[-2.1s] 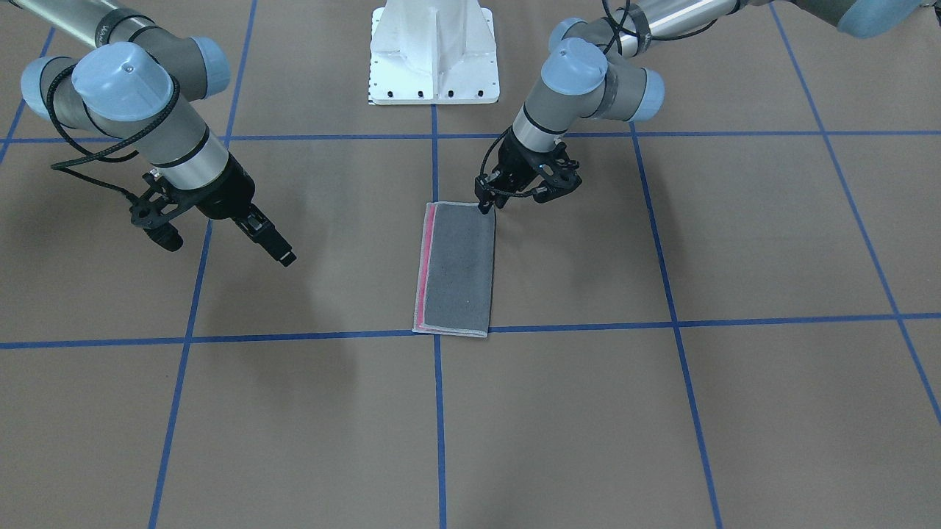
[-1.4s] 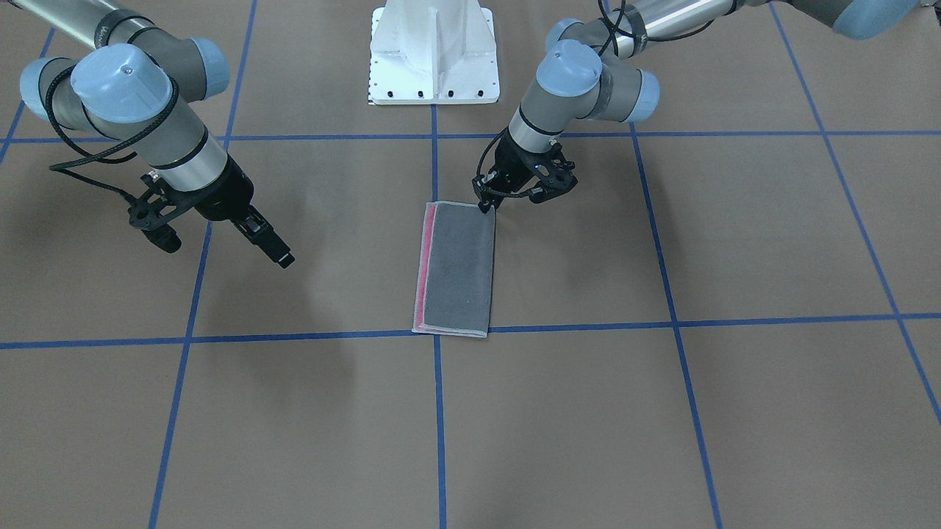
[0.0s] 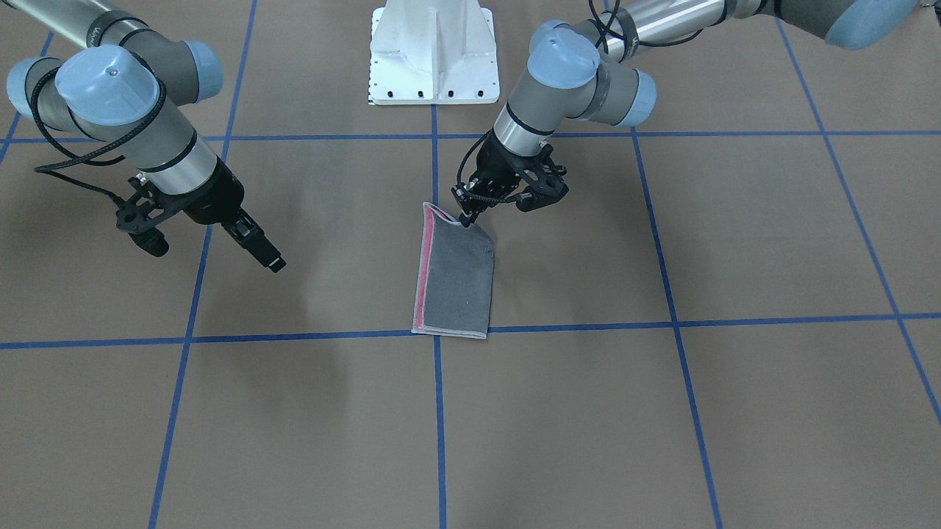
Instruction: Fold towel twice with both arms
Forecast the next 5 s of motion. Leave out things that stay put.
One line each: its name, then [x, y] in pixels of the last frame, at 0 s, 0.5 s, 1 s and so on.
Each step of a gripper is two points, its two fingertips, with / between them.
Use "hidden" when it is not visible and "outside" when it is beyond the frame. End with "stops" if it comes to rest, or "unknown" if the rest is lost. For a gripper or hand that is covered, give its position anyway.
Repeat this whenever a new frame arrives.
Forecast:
grey and pink towel: [454, 275] [453, 284] [452, 292] [452, 300] [453, 306] stops
robot's left gripper: [463, 225]/[463, 225] [456, 260]/[456, 260] [460, 291]/[460, 291] [462, 307]/[462, 307] [461, 315]/[461, 316] [458, 329]/[458, 329] [474, 335]/[446, 349] [497, 317]/[455, 335] [553, 284]/[515, 298] [561, 280]/[523, 292] [560, 279]/[523, 292]
robot's right gripper: [279, 269]/[250, 237] [272, 274]/[241, 243] [269, 278]/[238, 247] [268, 280]/[238, 249] [271, 281]/[240, 250] [272, 281]/[242, 250] [281, 285]/[250, 254] [324, 298]/[290, 267] [383, 305]/[346, 282] [427, 288]/[389, 277] [432, 301]/[399, 294]

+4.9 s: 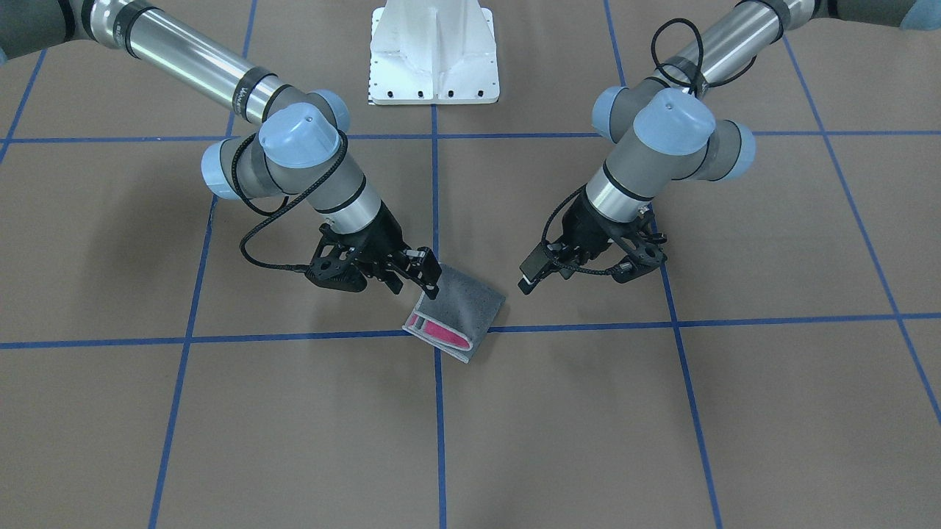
robot's right gripper: [432, 296]/[399, 291] [434, 308]/[403, 298] [439, 314]/[410, 304] [433, 317]/[405, 307] [433, 319]/[406, 310] [433, 320]/[409, 311] [426, 318]/[420, 315] stops

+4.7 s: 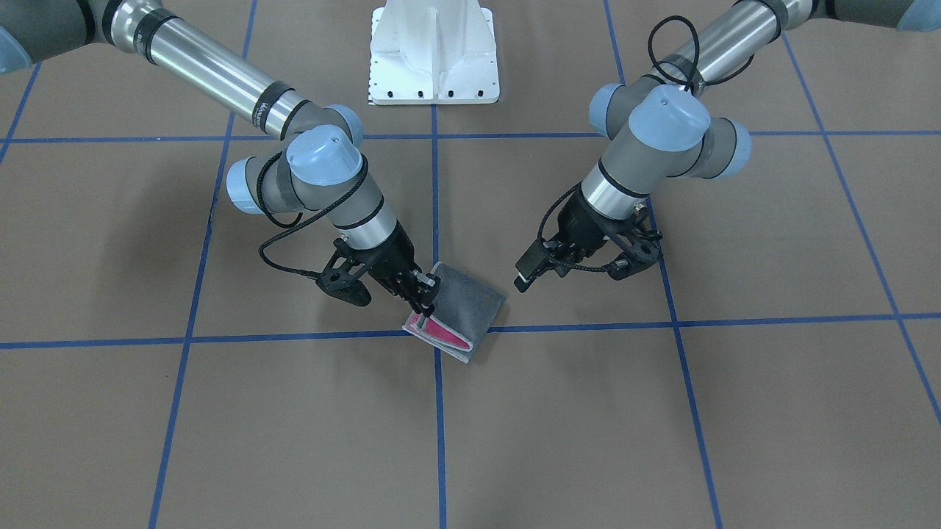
grey and pink towel: [454, 312] [454, 312] [454, 313] [453, 315] [451, 318] [448, 322] [447, 323] stops
robot's left gripper: [556, 277]/[519, 290] [555, 277]/[518, 290] [555, 277]/[518, 290] [555, 277]/[518, 290] [555, 277]/[517, 290] [549, 278]/[512, 291] [542, 279]/[503, 292] [506, 294]/[466, 305] [486, 308]/[459, 314] [466, 308]/[466, 308] [467, 310]/[467, 310]
robot's right gripper: [427, 314]/[419, 311] [424, 313]/[420, 311] [423, 313]/[422, 313] [418, 326]/[417, 326] [415, 332]/[414, 332] [415, 337]/[414, 336] [412, 339]/[411, 339] stops

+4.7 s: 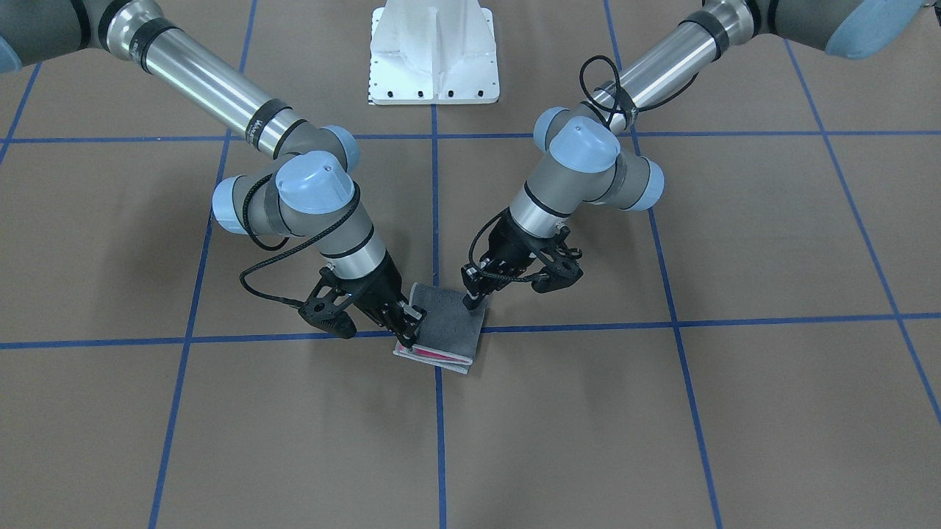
robot's left gripper: [466, 309]/[466, 309] [469, 312]/[469, 312] [475, 317]/[475, 317] [478, 319]/[478, 319] [480, 320]/[480, 320] [481, 320]/[481, 320] [482, 321]/[482, 321] [521, 322]/[521, 322] [670, 317]/[659, 319] [834, 303]/[788, 301] outside/[897, 285]
robot's right gripper: [408, 344]/[406, 343] [407, 344]/[406, 344] [407, 345]/[406, 344] [405, 346]/[404, 346] [403, 348]/[401, 348] [400, 354]/[394, 352] [406, 364]/[367, 348] [345, 373]/[303, 356] [195, 381]/[144, 374] [34, 379]/outside outside

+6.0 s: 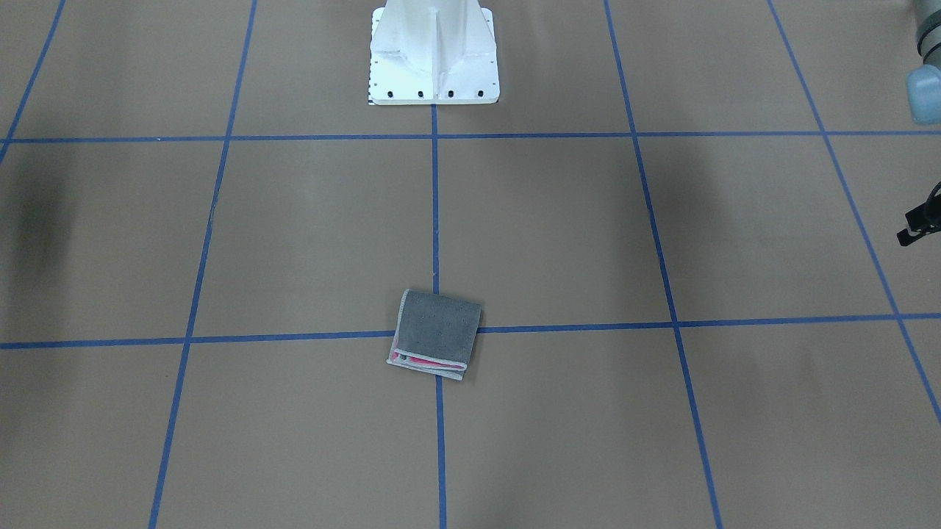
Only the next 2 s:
robot's left gripper: outside/[899, 224] outside/[893, 212] outside/[894, 215] outside/[915, 212] outside/[917, 216]

